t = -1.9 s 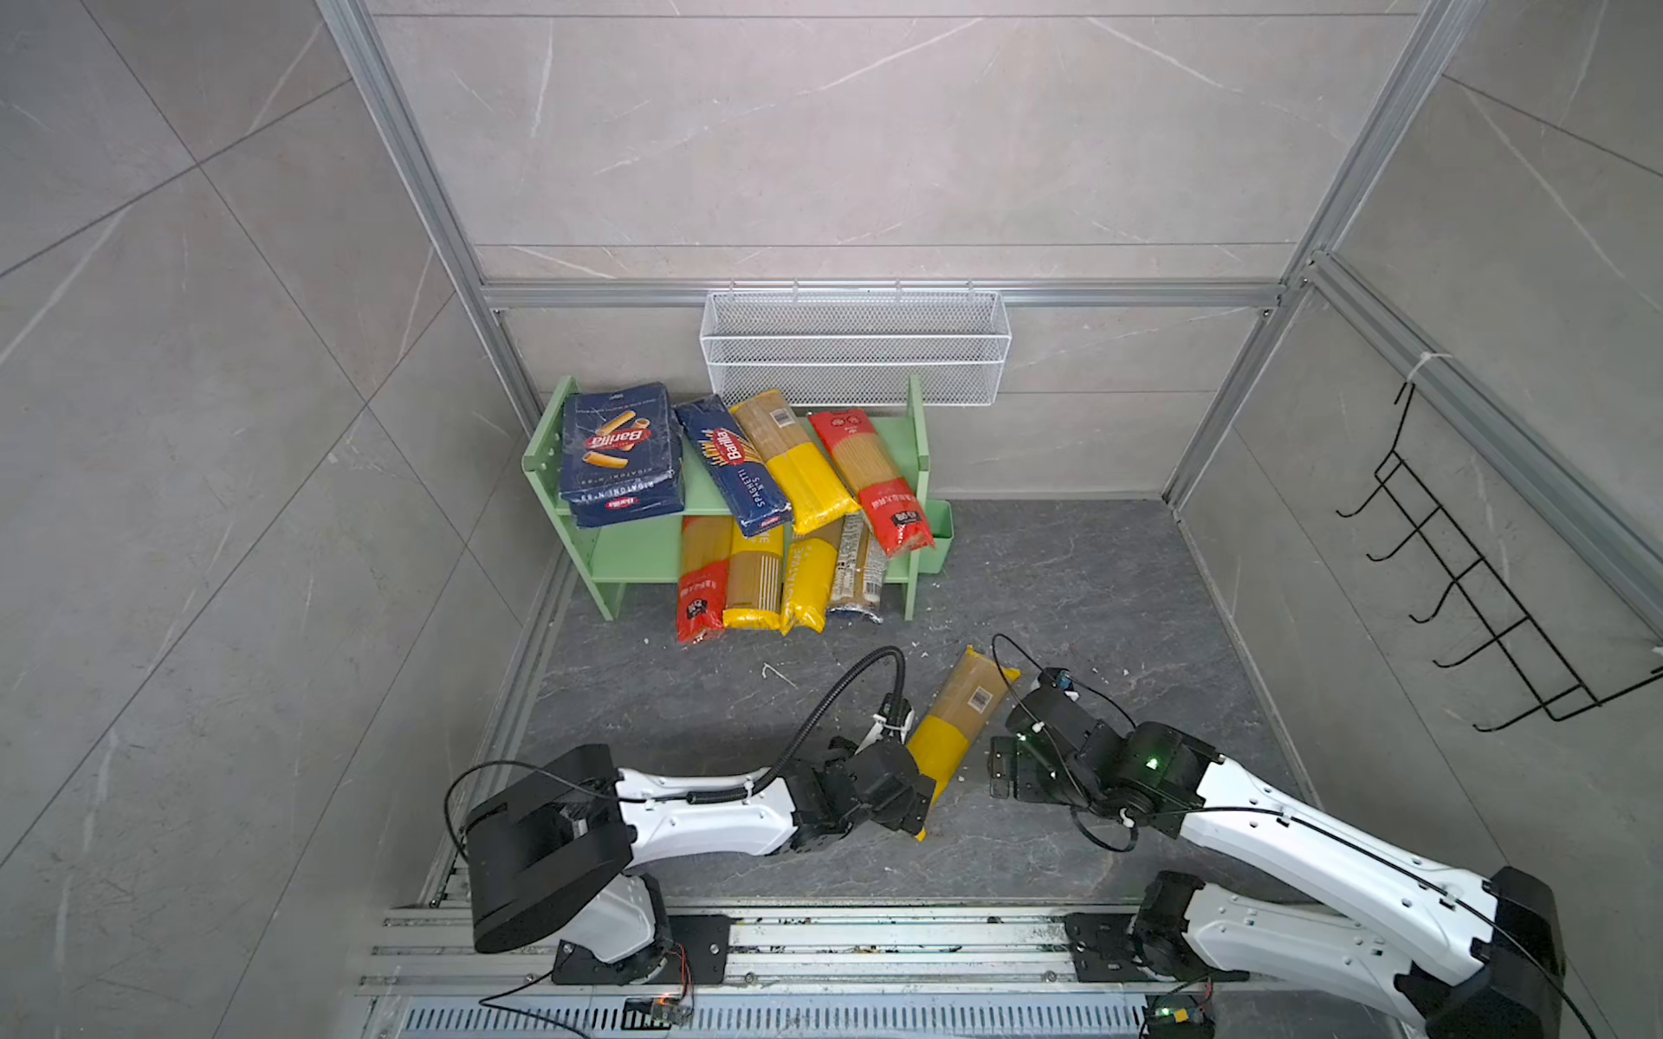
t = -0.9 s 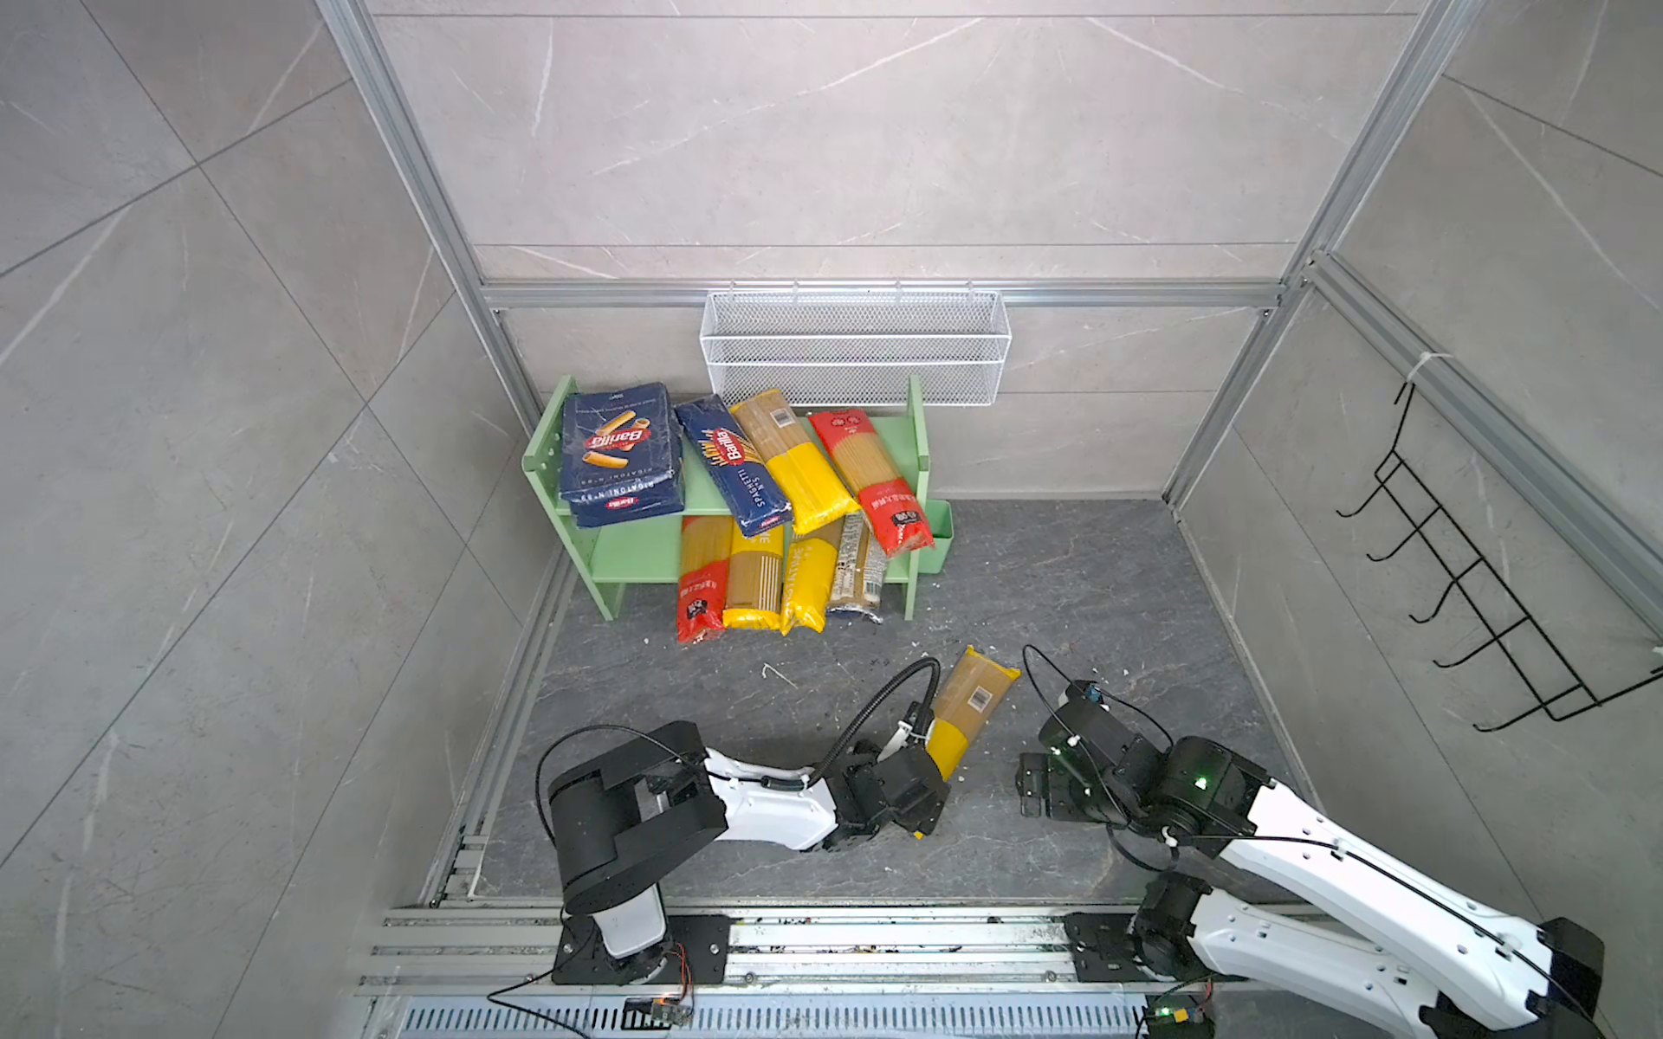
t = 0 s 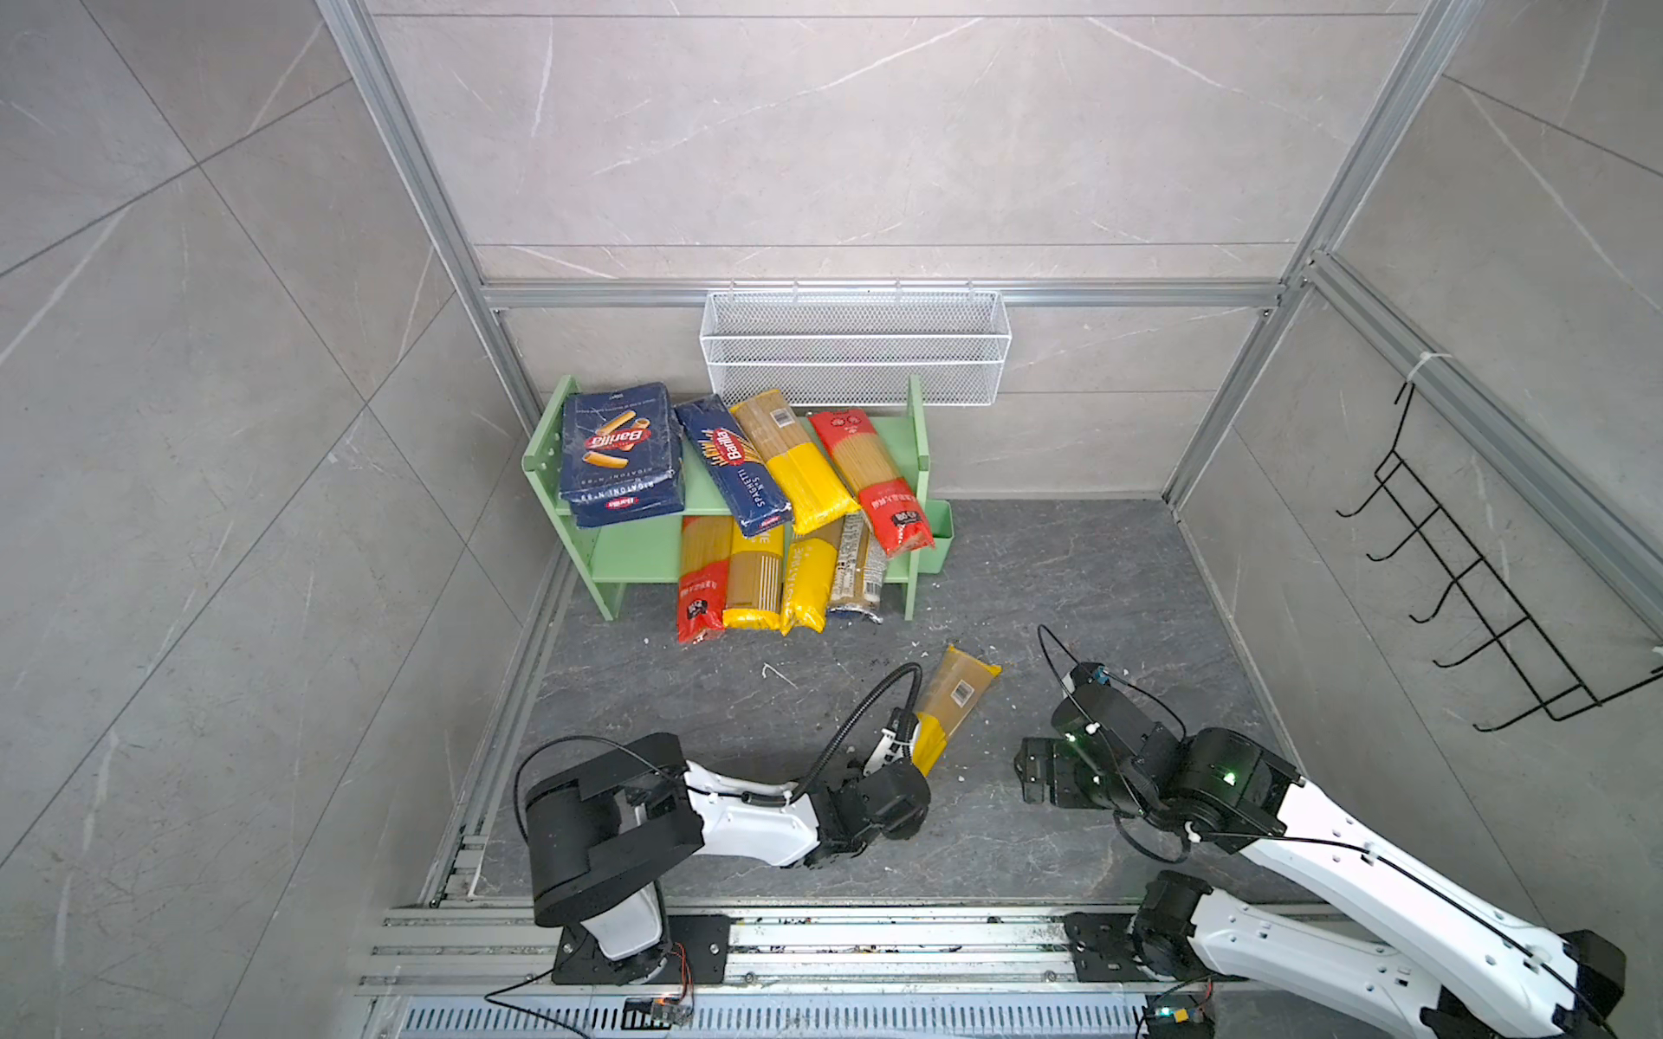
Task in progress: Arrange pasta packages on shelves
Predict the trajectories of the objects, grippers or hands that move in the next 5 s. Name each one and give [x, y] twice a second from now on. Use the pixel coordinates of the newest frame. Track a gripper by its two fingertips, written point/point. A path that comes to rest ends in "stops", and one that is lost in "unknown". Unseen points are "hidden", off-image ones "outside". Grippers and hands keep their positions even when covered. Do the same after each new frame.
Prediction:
yellow spaghetti bag: [933, 732] [886, 740] [870, 727] [803, 683] [706, 643] [679, 621] [668, 595] [639, 564] [642, 545] stops
robot's left gripper: [896, 773]/[913, 781] [848, 783]/[864, 792] [821, 783]/[837, 793] [758, 754]/[777, 761] [666, 726]/[688, 727] [667, 699]/[687, 697] [659, 666]/[678, 663] [629, 623]/[647, 619] [638, 579]/[656, 576] [639, 569]/[656, 567] [618, 572]/[666, 564]
robot's right gripper: [1017, 764]/[1092, 767] [996, 747]/[1069, 744] [968, 717]/[1040, 709] [960, 709]/[1029, 697] [955, 706]/[1022, 690] [972, 694]/[1038, 680] [987, 694]/[1053, 682] [997, 676]/[1063, 671] [1031, 645]/[1095, 651] stops

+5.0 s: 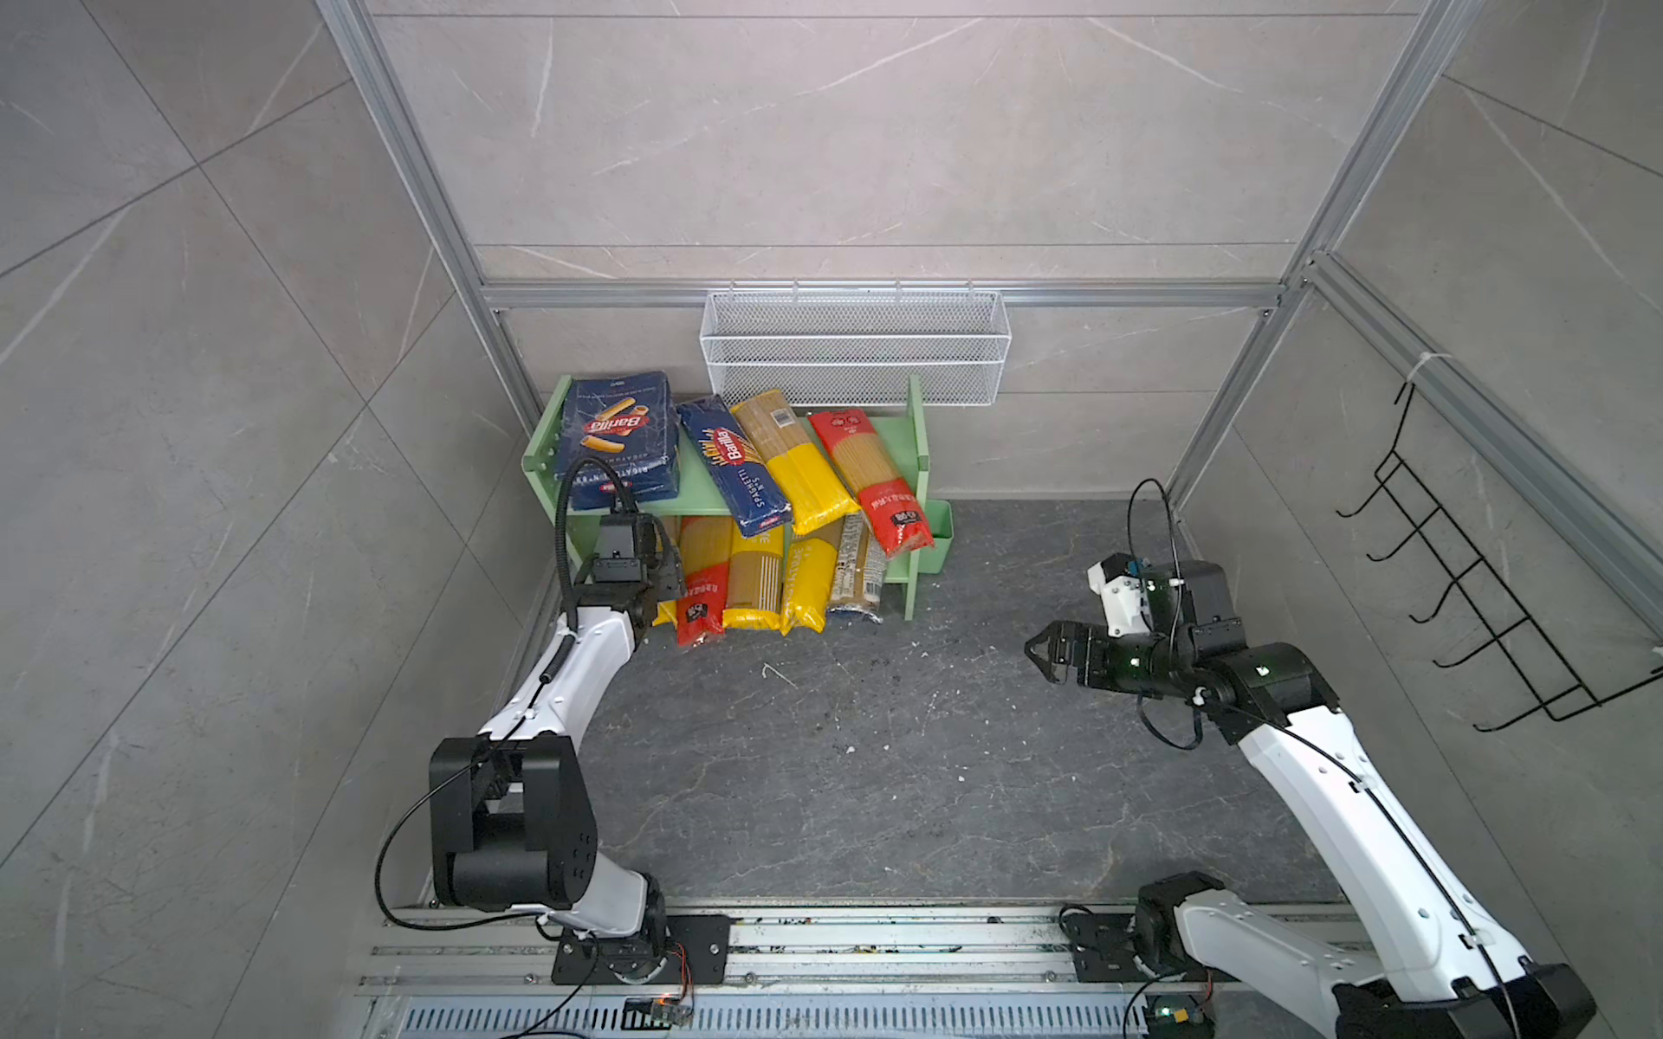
robot's left gripper: [618, 572]/[666, 564] [623, 596]/[680, 586] [709, 669]/[773, 672] [655, 676]/[724, 666] [578, 699]/[644, 671] [597, 677]/[660, 659] [616, 661]/[679, 650] [642, 669]/[707, 669] [630, 648]/[693, 645] stops
robot's right gripper: [1027, 649]/[1088, 657] [1026, 663]/[1086, 672] [1020, 694]/[1079, 702] [1012, 683]/[1072, 685] [964, 669]/[1026, 653] [991, 648]/[1058, 637] [1046, 628]/[1116, 633] [1062, 640]/[1129, 648] [1045, 640]/[1108, 641] stops

